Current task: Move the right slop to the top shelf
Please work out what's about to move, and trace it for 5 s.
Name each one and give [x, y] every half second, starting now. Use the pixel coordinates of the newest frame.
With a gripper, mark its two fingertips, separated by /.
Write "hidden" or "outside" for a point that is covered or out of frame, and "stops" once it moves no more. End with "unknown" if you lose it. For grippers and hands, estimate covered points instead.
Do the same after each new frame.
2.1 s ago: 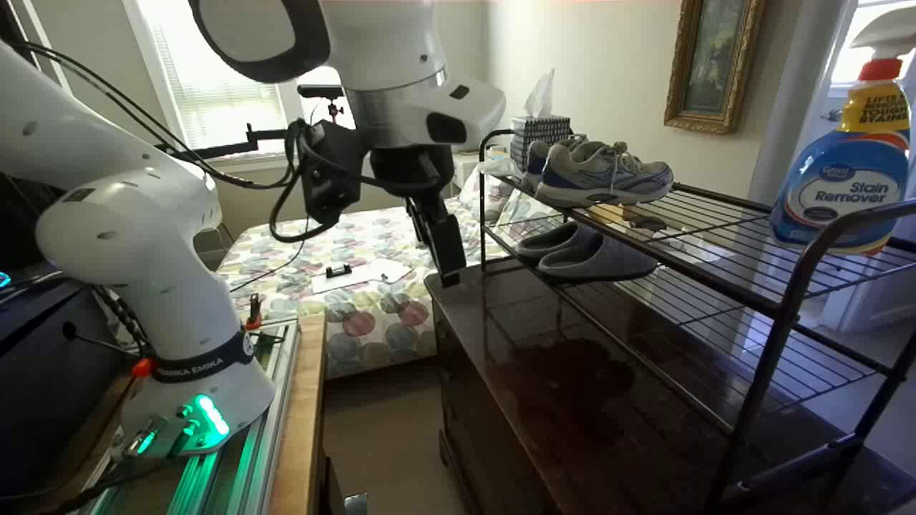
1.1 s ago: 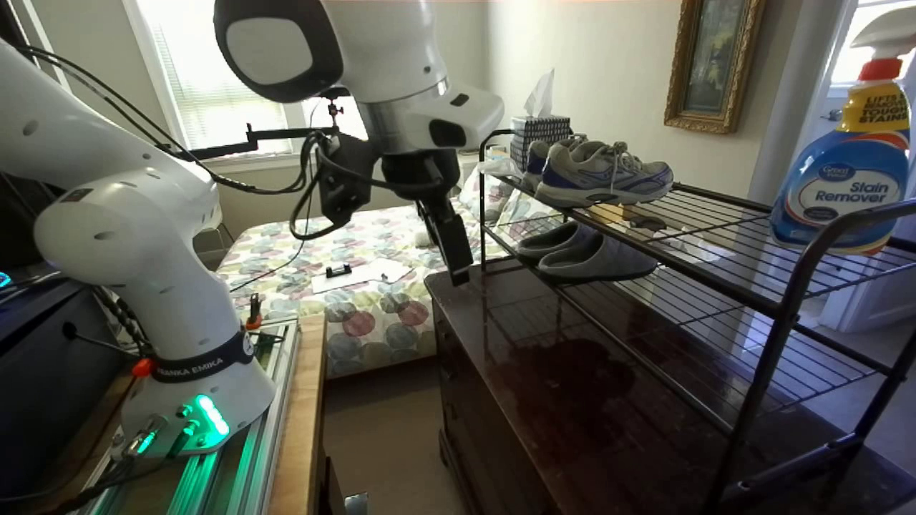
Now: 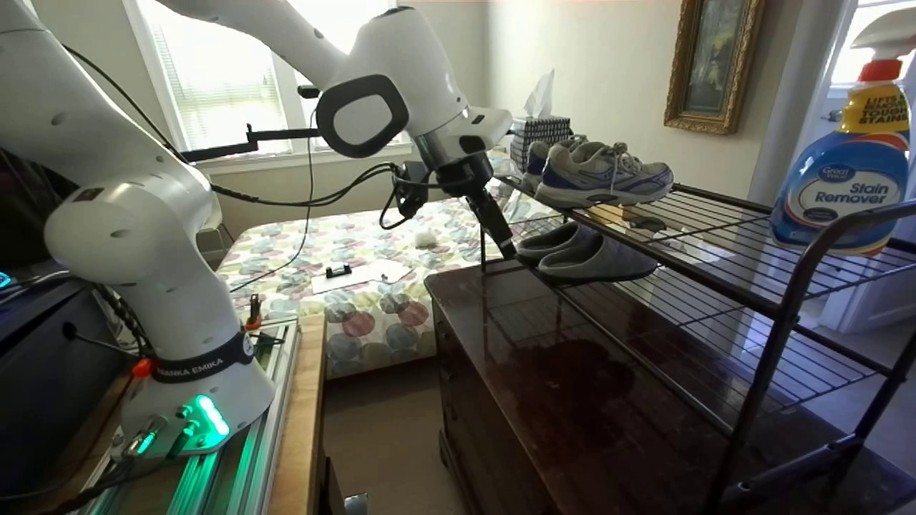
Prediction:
gripper: [510, 254]/[494, 231] [498, 254]/[479, 233] [509, 247]/[492, 231] [511, 233]/[492, 224] [512, 231]/[494, 220] [508, 246]/[491, 234] [508, 250]/[492, 237] [517, 260]/[500, 243] [518, 260]/[501, 242] [519, 262]/[503, 243] [534, 263]/[517, 244]

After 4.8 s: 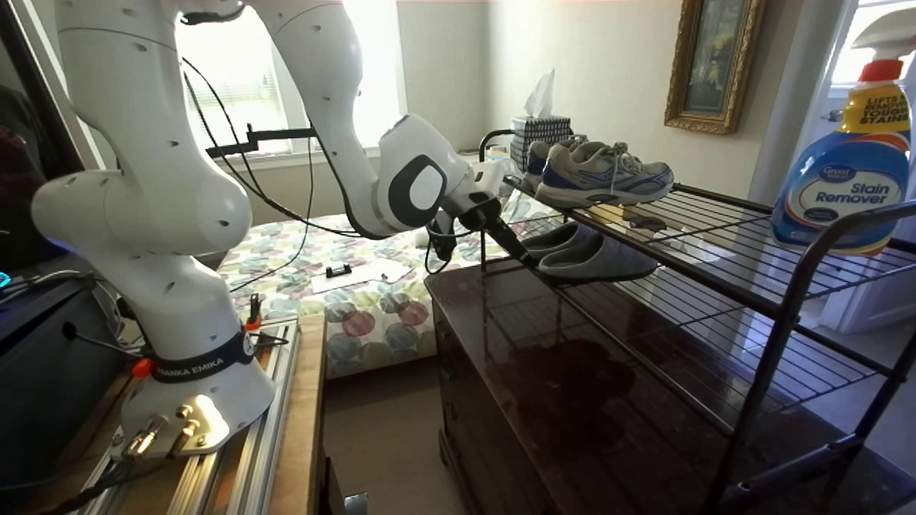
grey slipper: [598, 259] [598, 259] [598, 259] [604, 261] [605, 264] [594, 267] [571, 267] [549, 267] [538, 271] [532, 274] [506, 263]
gripper: [528, 261]/[512, 242] [545, 266]/[526, 250] [559, 271]/[542, 256] [562, 274]/[548, 261] [560, 268]/[551, 260] [537, 274]/[536, 273] [531, 274]/[530, 273] [492, 265]/[491, 264] [481, 261]/[480, 260] [488, 236]/[487, 234] [458, 221]/[457, 219]

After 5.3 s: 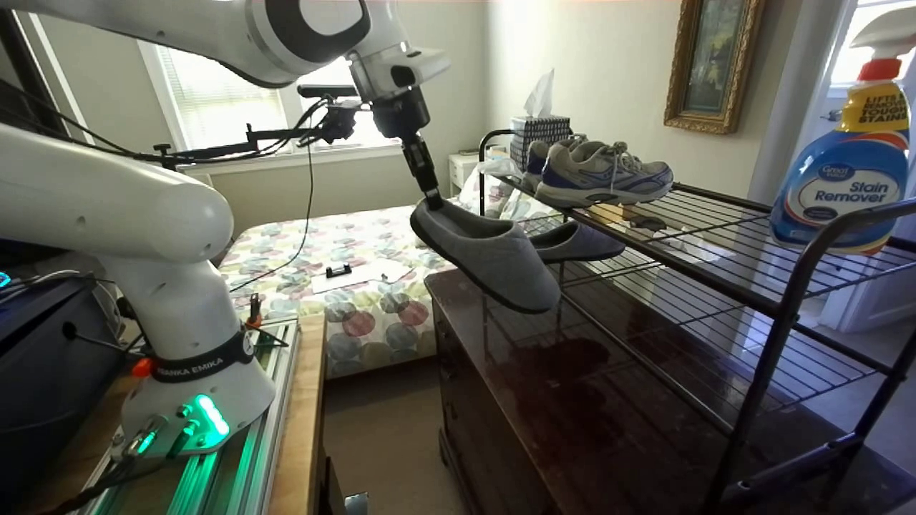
grey slipper: [488, 255] [489, 247] [490, 239] [547, 191] [594, 166] [628, 172] [642, 179] [646, 195] [659, 195] stops
gripper: [440, 208]/[440, 207] [425, 197]/[424, 196] [436, 189]/[436, 188] [475, 160]/[474, 160] [520, 146]/[518, 146] [559, 161]/[558, 161] [570, 163]/[568, 163] [571, 194]/[570, 194] [586, 194]/[584, 194] [591, 189]/[588, 190] [593, 192]/[573, 194]

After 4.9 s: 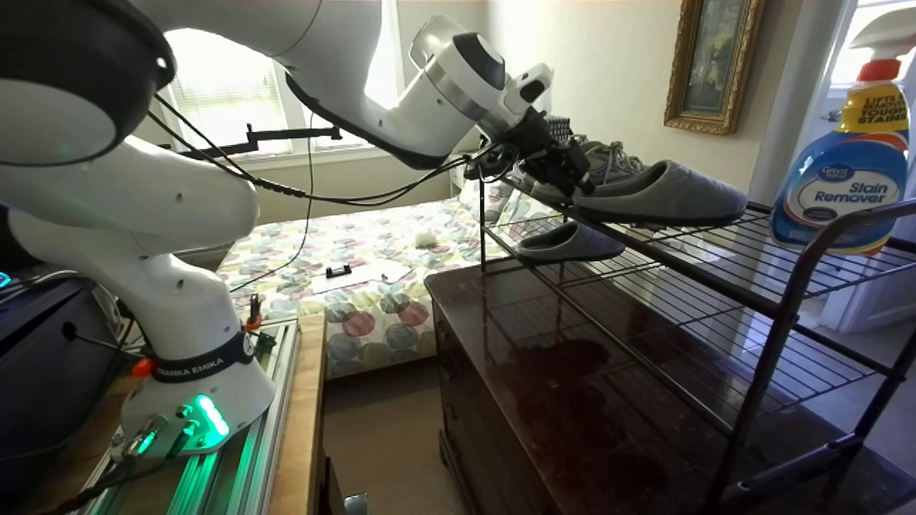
gripper: [592, 191]/[574, 194] [598, 194]/[570, 188] [581, 215]/[562, 199] [559, 237]/[540, 218] [525, 255]/[500, 236] [534, 255]/[500, 241] [553, 264]/[503, 260] [603, 232]/[544, 238] [620, 224]/[558, 232] [641, 204]/[577, 226] [647, 206]/[590, 235]

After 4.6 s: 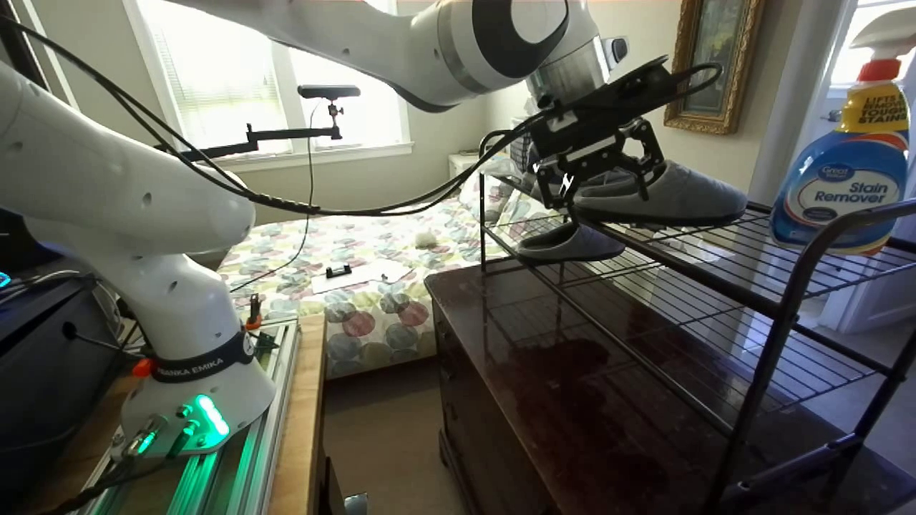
gripper: [644, 201]/[581, 226] [647, 209]/[591, 238] [651, 220]/[596, 248] [644, 235]/[593, 262] [644, 237]/[600, 260] [642, 246]/[620, 256] [645, 252]/[610, 266] [637, 261]/[631, 264] stops

